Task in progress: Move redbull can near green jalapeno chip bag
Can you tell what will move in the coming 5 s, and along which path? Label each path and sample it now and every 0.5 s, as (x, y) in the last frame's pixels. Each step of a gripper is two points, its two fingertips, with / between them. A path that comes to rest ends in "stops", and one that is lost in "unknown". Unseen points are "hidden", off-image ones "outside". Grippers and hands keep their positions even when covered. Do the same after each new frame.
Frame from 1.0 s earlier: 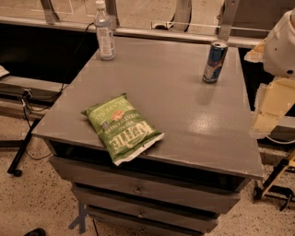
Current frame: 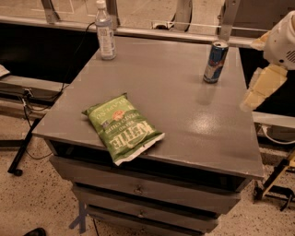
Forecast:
blue and silver Red Bull can: (215, 62) (215, 62) (215, 62) (215, 62) (215, 62) (215, 60) (214, 54) (212, 56) (207, 64) (185, 70) (172, 75)
robot gripper with yellow fingers: (245, 108)/(252, 45) (232, 96)/(251, 44) (218, 88)/(242, 45) (207, 80)/(232, 47) (202, 75)/(220, 51) (199, 68)/(211, 53) (200, 59)/(207, 51) (198, 60)/(206, 52) (194, 67)/(201, 59) (171, 71)/(176, 63) (157, 77)/(162, 68)

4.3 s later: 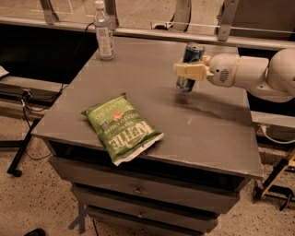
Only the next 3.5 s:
blue and silver Red Bull can: (190, 68) (176, 73) (163, 78) (153, 83) (149, 85) (144, 88) stops
robot gripper with yellow fingers: (176, 69)/(181, 61) (162, 75)/(166, 66) (148, 81)/(152, 72) (138, 86)/(141, 76) (135, 88)/(138, 77) (137, 97)/(140, 71) (153, 95)/(159, 60) (175, 86)/(185, 47)

